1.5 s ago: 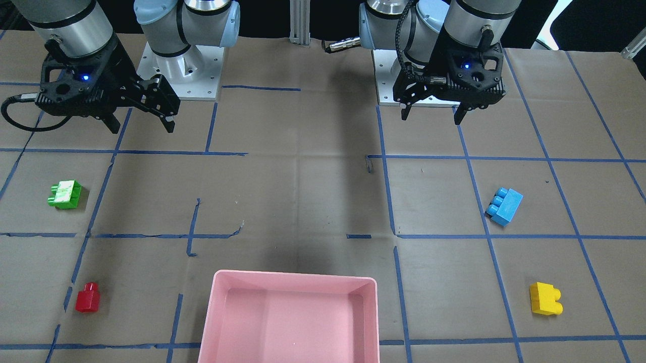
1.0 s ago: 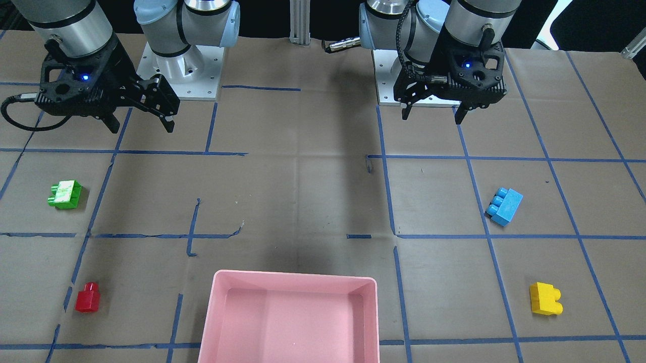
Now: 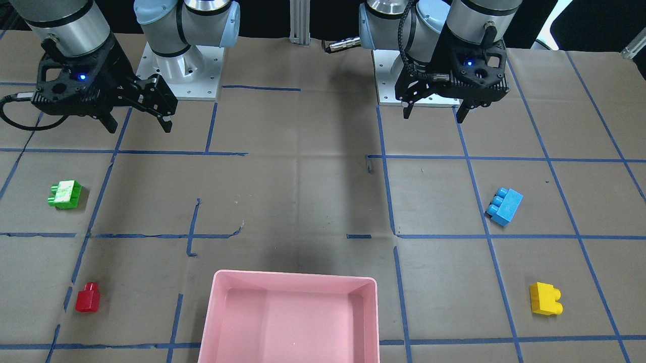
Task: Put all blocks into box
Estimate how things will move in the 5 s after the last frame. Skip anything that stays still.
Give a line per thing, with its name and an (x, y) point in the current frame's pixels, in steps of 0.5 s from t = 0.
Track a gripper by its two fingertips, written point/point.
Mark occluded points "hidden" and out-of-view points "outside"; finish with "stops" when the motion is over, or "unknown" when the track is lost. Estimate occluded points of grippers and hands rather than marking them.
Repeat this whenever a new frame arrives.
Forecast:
robot's left gripper: (455, 122)/(407, 118) (472, 124)/(424, 118) (548, 133)/(502, 124) (571, 146)/(529, 129) (555, 166)/(517, 146) (540, 188)/(506, 167) (526, 206)/(494, 186) (524, 208)/(494, 189) (521, 215)/(491, 196) (517, 219)/(488, 200) (515, 219)/(487, 200)
robot's right gripper: (170, 131)/(120, 131) (149, 127)/(98, 128) (96, 115)/(43, 114) (40, 119)/outside (15, 123)/outside (32, 134)/outside (61, 147)/(24, 144) (60, 170)/(23, 168) (67, 179)/(30, 182) (83, 187)/(46, 193) (74, 189)/(36, 195)

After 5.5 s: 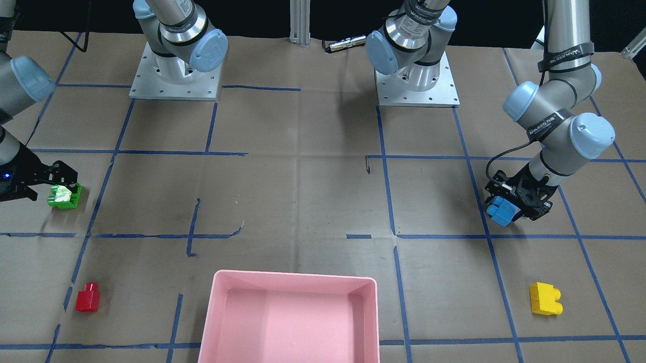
green block: (65, 195) (64, 195) (64, 196) (61, 196) (55, 196) (33, 194) (1, 191) (0, 211) (41, 241) (95, 268) (179, 287)
blue block: (504, 207) (505, 207) (516, 208) (539, 215) (531, 240) (462, 265) (358, 290) (327, 314) (325, 334) (324, 349) (325, 352)
robot's left gripper: (511, 218)/(487, 201) (509, 216)/(489, 202) (521, 215)/(500, 203) (555, 216)/(530, 204) (550, 234)/(520, 226) (486, 277)/(454, 273) (381, 299)/(347, 297) (343, 306)/(313, 304) (340, 330)/(309, 329) (347, 347)/(304, 345) (409, 334)/(355, 334)
robot's right gripper: (76, 191)/(38, 198) (77, 190)/(40, 196) (79, 189)/(42, 195) (79, 189)/(48, 195) (72, 191)/(48, 195) (51, 189)/(25, 193) (1, 198)/outside outside (47, 249)/(20, 254) (108, 260)/(83, 265) (194, 268)/(168, 272)

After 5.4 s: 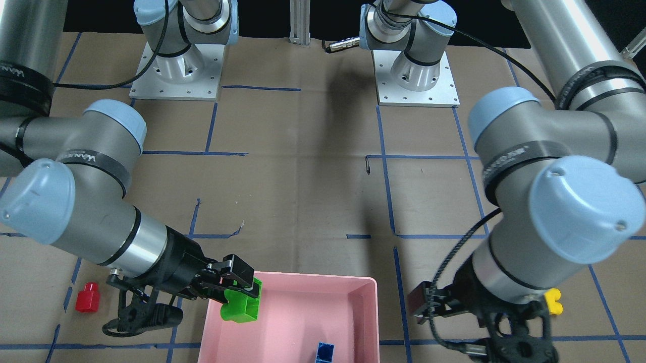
green block: (241, 300) (245, 324) (247, 342) (241, 346) stops
yellow block: (546, 298) (546, 298) (546, 298) (546, 298) (546, 298) (546, 298) (550, 300) (554, 302) (549, 305) (517, 310) (446, 314)
red block: (88, 297) (88, 297) (88, 297) (88, 297) (88, 297) (88, 297) (89, 298) (90, 298) (92, 296) (95, 289) (79, 286)
robot's left gripper: (475, 322)/(420, 318) (576, 311)/(523, 299) (608, 296)/(563, 280) (590, 310)/(549, 296) (568, 306)/(530, 294) (562, 300)/(528, 289) (559, 300)/(541, 295) (555, 300)/(549, 298) (567, 301)/(564, 301) (551, 304)/(548, 304) (432, 300)/(429, 300)
robot's right gripper: (255, 291)/(228, 296) (279, 315)/(249, 321) (282, 318)/(239, 329) (202, 305)/(150, 308) (103, 258)/(52, 256) (82, 270)/(37, 266) (99, 291)/(56, 292) (117, 304)/(77, 309) (118, 303)/(85, 308) (113, 292)/(96, 295) (99, 282)/(83, 285)

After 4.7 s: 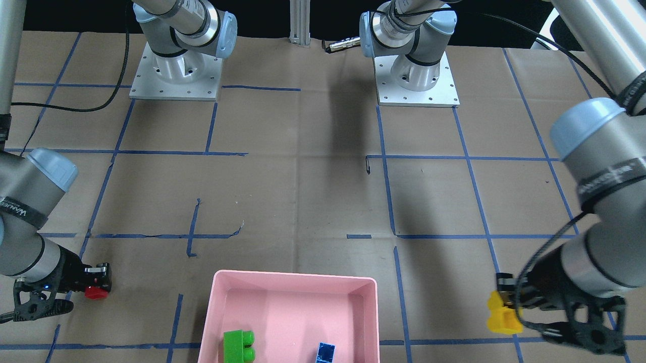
yellow block: (505, 313) (407, 315) (341, 316) (342, 313) stops
red block: (97, 286) (67, 286) (64, 294) (114, 316) (165, 339) (221, 338) (268, 349) (270, 352) stops
robot's left gripper: (510, 305)/(506, 305) (386, 298)/(382, 298) (340, 311)/(336, 311) (356, 327)/(325, 328) (416, 306)/(366, 307) (463, 231)/(413, 228) (471, 166)/(421, 161) (472, 151)/(421, 146) (472, 153)/(420, 148) (469, 148)/(418, 143) (467, 139)/(417, 137)
robot's right gripper: (110, 287)/(94, 290) (90, 282)/(73, 285) (61, 288)/(42, 290) (90, 305)/(73, 308) (179, 335)/(162, 339) (250, 341)/(233, 345) (272, 330)/(239, 338) (259, 315)/(208, 325) (196, 245)/(134, 251) (150, 146)/(91, 145) (163, 136)/(109, 134)

